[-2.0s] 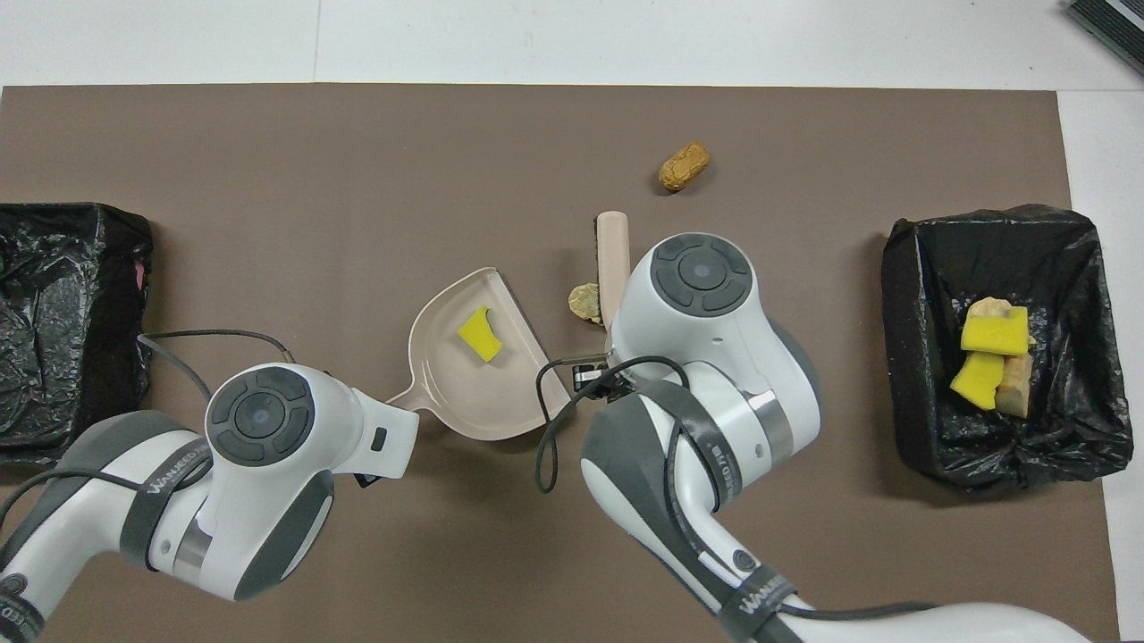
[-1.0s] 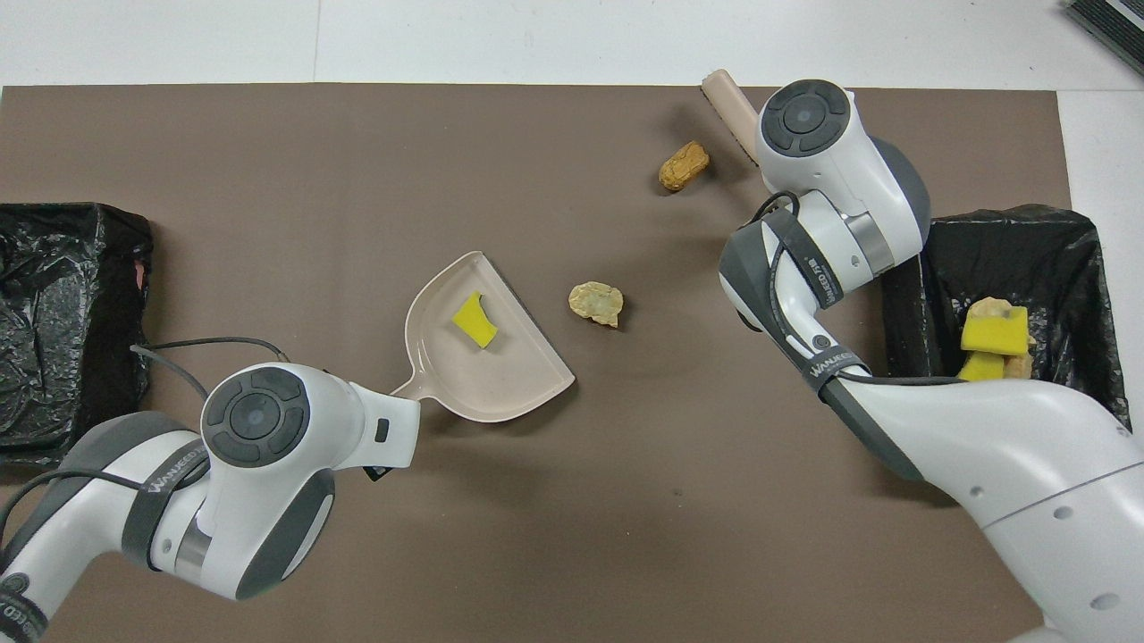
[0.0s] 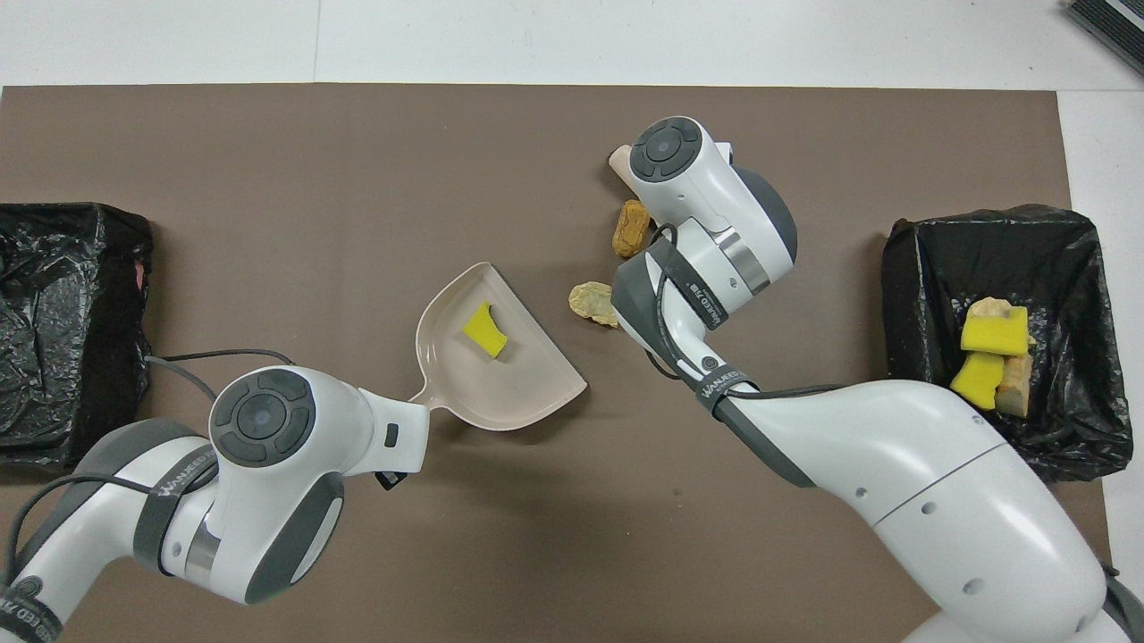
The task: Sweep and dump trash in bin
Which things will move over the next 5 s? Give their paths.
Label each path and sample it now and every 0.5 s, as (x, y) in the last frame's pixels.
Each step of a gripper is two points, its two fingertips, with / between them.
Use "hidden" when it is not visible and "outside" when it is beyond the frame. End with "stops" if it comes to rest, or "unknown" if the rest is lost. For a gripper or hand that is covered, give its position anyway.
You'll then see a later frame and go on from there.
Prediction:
beige dustpan: (488, 355) (488, 355) (488, 355) (485, 352) (440, 320) (349, 292) (145, 263) (29, 254) hidden hidden hidden
beige hand brush: (686, 238) (606, 280) (530, 354) hidden hidden (574, 479) (544, 527) (538, 541) hidden (529, 534) (529, 534)
yellow sponge piece: (484, 330) (484, 330) (448, 342) (444, 341) (399, 310) (308, 283) (202, 268) hidden hidden hidden hidden
brown nugget: (631, 227) (557, 278) hidden (477, 339) (434, 306) (345, 278) (135, 250) (9, 239) hidden (9, 316) (23, 313)
pale yellowish food scrap: (595, 304) hidden hidden (500, 382) (462, 352) (377, 324) (174, 294) (50, 284) hidden (13, 371) (1, 378)
robot's left gripper: (387, 444)/(372, 424) (387, 444)/(373, 425) (387, 444)/(372, 425) (385, 441)/(370, 422) (346, 414)/(330, 395) (245, 394)/(226, 375) (0, 387)/outside outside outside outside outside
robot's right gripper: (731, 264)/(718, 276) (653, 336)/(638, 346) (574, 415)/(558, 424) (614, 398)/(597, 406) (649, 441)/(630, 449) (605, 544)/(584, 546) (547, 608)/(527, 609) (547, 613)/(528, 614) (552, 575)/(502, 577) (619, 451)/(549, 444) (782, 338)/(712, 323)

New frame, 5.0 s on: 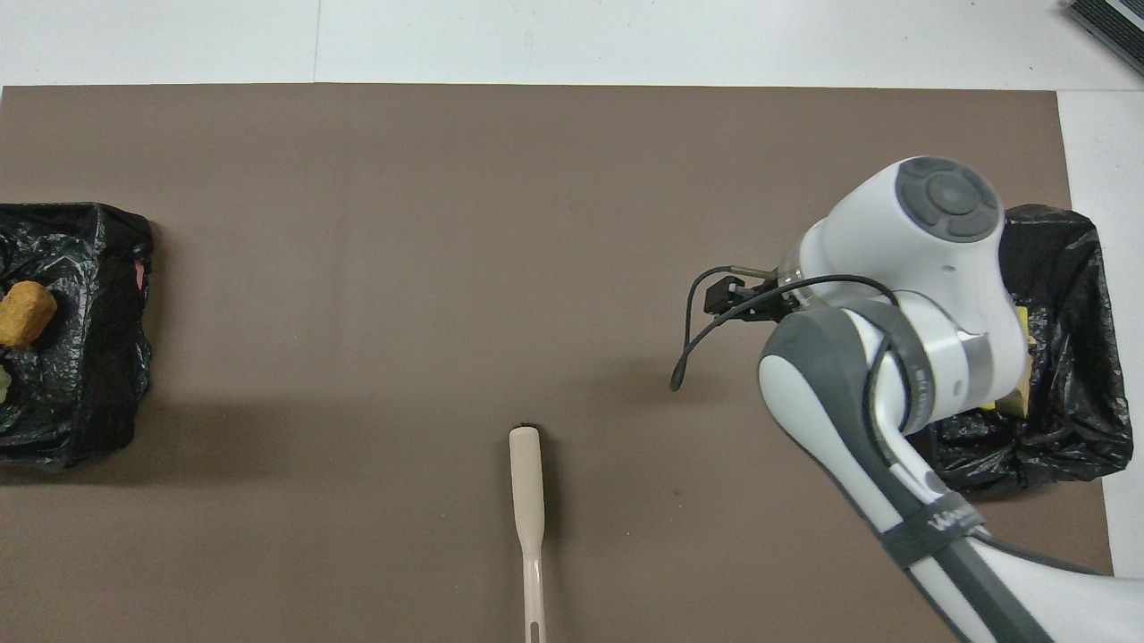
beige dustpan: hidden hidden hidden hidden (42, 311) (159, 233) (350, 189) (500, 200) (553, 232) (552, 249) (549, 250)
robot's left gripper: outside outside outside outside outside (37, 329)/(4, 313) (341, 292)/(311, 285) (521, 300)/(495, 299) (557, 332)/(533, 330) (566, 339)/(531, 343) (533, 299)/(463, 312)
robot's right gripper: (787, 335)/(718, 319) (914, 262)/(835, 246) (959, 260)/(872, 246) (975, 257)/(885, 242) (991, 266)/(897, 250) (1032, 293)/(929, 275) (1042, 327)/(938, 309) stops

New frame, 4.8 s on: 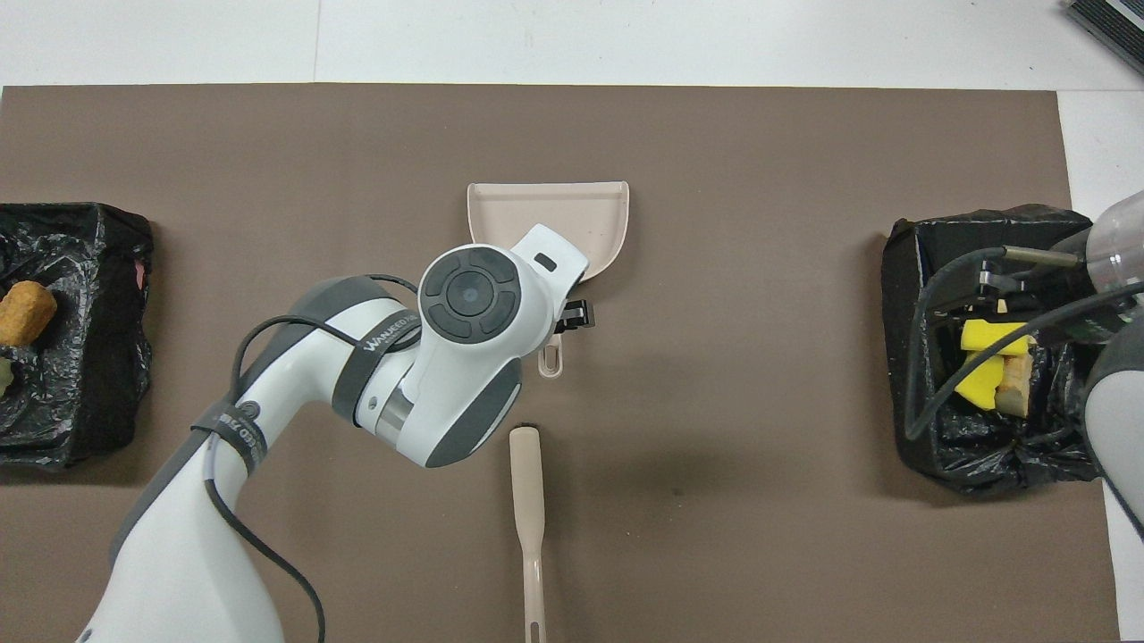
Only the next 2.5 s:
robot's left gripper: (566, 319)/(499, 328) (431, 292)/(355, 304) (303, 309)/(215, 318) (189, 313)/(91, 320) (119, 322)/(13, 330) (85, 326)/outside

